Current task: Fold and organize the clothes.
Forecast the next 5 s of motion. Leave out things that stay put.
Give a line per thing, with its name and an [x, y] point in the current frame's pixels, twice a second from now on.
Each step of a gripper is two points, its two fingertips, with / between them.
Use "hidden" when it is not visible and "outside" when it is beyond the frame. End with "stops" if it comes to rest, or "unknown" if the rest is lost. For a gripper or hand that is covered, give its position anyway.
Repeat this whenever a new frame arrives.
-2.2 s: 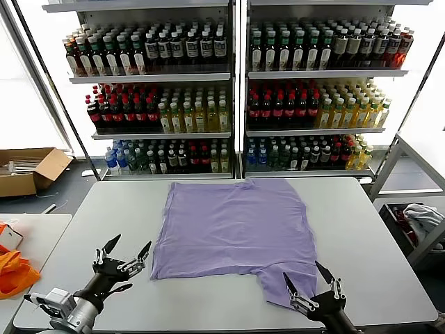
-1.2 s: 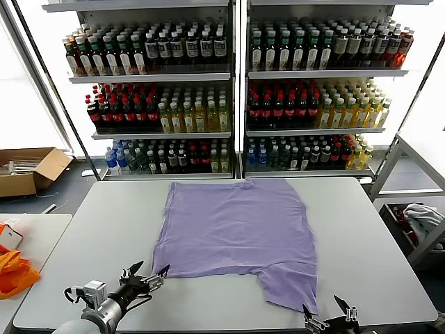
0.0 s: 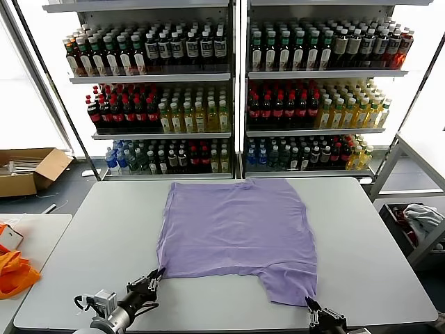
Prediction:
purple T-shirt: [239, 233] [239, 233] [239, 234] [238, 235] [237, 235] [236, 243] [235, 246] [235, 236] [234, 226] stops
robot's left gripper: [163, 270]/[166, 271] [164, 271]/[165, 271] [163, 267]/[165, 268] [161, 267]/[163, 267] [160, 268]/[162, 268] [157, 272]/[158, 272] [152, 279]/[153, 280] [151, 263]/[153, 263] [153, 242]/[155, 243] [158, 229]/[163, 230] [150, 232]/[169, 236]
robot's right gripper: [306, 300]/[304, 301] [303, 302]/[301, 303] [315, 296]/[297, 300] [309, 299]/[292, 303] [298, 300]/[296, 300] [300, 311]/[298, 311] [295, 302]/[293, 302] [304, 250]/[301, 251] [305, 228]/[303, 229] [301, 225]/[295, 226] [316, 241]/[292, 245]

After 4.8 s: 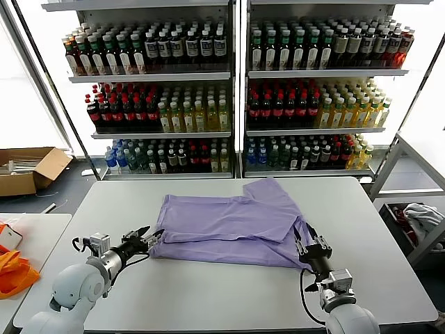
purple T-shirt: [234, 227] [234, 227] [234, 228] [234, 231] [234, 244] [232, 261] stops
robot's left gripper: [152, 227]/[165, 229] [152, 242]/[175, 246] [159, 248]/[172, 250] [165, 256]/[166, 257] [162, 274]/[164, 274] [150, 293]/[152, 294] [130, 284]/[147, 289] [126, 254]/[152, 263] [132, 229]/[155, 236] [138, 223]/[160, 228] [147, 229]/[165, 233]
robot's right gripper: [310, 228]/[294, 231] [323, 256]/[295, 259] [313, 266]/[302, 266] [307, 268]/[305, 268] [312, 282]/[310, 282] [312, 303]/[310, 304] [327, 273]/[309, 278] [316, 227]/[289, 234] [290, 203]/[268, 209] [278, 199]/[257, 203] [272, 205]/[257, 208]

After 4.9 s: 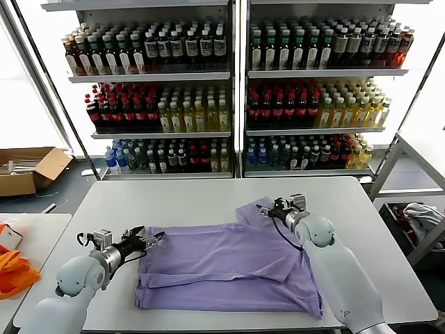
purple T-shirt: [232, 264] [232, 264] [232, 264] [231, 264] [229, 278] [231, 283] [231, 283] [231, 283] [232, 283] [200, 280] [168, 277]
robot's left gripper: [145, 228]/[165, 232] [156, 233]/[164, 235] [159, 227]/[160, 227] [157, 226]/[158, 226] [151, 249]/[152, 250] [147, 265]/[154, 267] [124, 260]/[149, 264] [126, 277]/[153, 275] [144, 287]/[155, 285] [131, 279]/[132, 279] [46, 246]/[48, 246]
robot's right gripper: [274, 203]/[257, 207] [264, 207]/[258, 208] [263, 201]/[262, 201] [272, 206]/[270, 206] [291, 246]/[289, 246] [296, 269]/[288, 271] [322, 239]/[297, 244] [328, 235]/[300, 239] [329, 232]/[301, 236] [328, 232]/[301, 235] [323, 233]/[296, 236]

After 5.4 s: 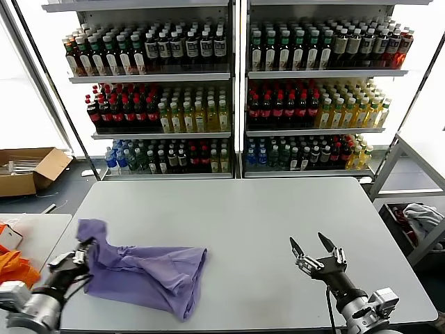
purple T-shirt: [143, 275] [154, 278] [160, 279] [161, 280] [161, 280] [165, 280] [136, 274] [76, 263] [91, 268] [146, 275] [171, 275]
robot's left gripper: [90, 236]/[92, 235] [159, 251]/[161, 251] [183, 270]/[196, 269] [128, 244]/[155, 242] [112, 257]/[138, 252] [134, 266]/[147, 264] [109, 259]/[111, 259] [26, 237]/[29, 236] [89, 241]/[92, 241] [188, 276]/[190, 276] [206, 257]/[209, 256]
robot's right gripper: [315, 237]/[288, 241] [316, 241]/[289, 245] [314, 240]/[286, 245] [309, 240]/[281, 245] [310, 240]/[282, 245] [308, 239]/[280, 244] [309, 240]/[281, 245] [307, 240]/[280, 245] [307, 241]/[280, 245] [306, 244]/[277, 248] [299, 246]/[271, 251]

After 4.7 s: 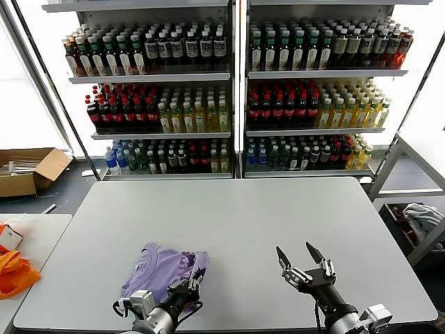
purple T-shirt: [165, 276] [175, 274] [181, 272] [181, 272] [181, 272] [181, 272] [181, 272] [183, 273] [203, 276] [223, 278] [224, 278]
robot's left gripper: [202, 273]/[204, 272] [204, 251]/[212, 250] [175, 238]/[196, 234] [128, 221]/[153, 219] [103, 221]/[129, 219] [105, 221]/[132, 220] [118, 225]/[145, 225] [123, 227]/[149, 226] [113, 228]/[139, 225] [117, 229]/[143, 226] [125, 228]/[151, 226]
robot's right gripper: [304, 246]/[275, 250] [296, 247]/[268, 252] [291, 248]/[263, 255] [290, 249]/[263, 257] [274, 248]/[248, 258] [255, 251]/[229, 261] [232, 266]/[208, 274] [223, 276]/[214, 279] [237, 280]/[235, 280] [271, 275]/[264, 277] [270, 257]/[247, 264]

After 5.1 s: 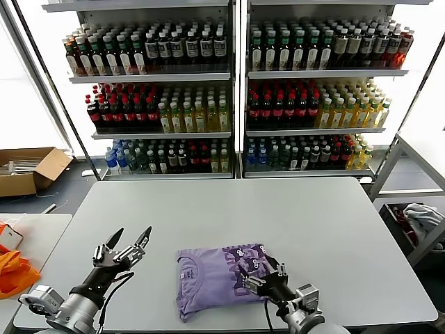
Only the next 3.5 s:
robot's left gripper: [125, 228]/[151, 227] [130, 229]/[155, 228] [130, 231]/[157, 231] [129, 228]/[155, 229] [121, 224]/[148, 225] [102, 221]/[132, 222] [95, 220]/[126, 221] [94, 221]/[125, 221]
robot's right gripper: [265, 258]/[240, 267] [254, 263]/[229, 274] [231, 255]/[205, 268] [227, 253]/[200, 268] [266, 230]/[237, 239] [312, 230]/[281, 236] [332, 233]/[301, 238] [341, 237]/[309, 241]

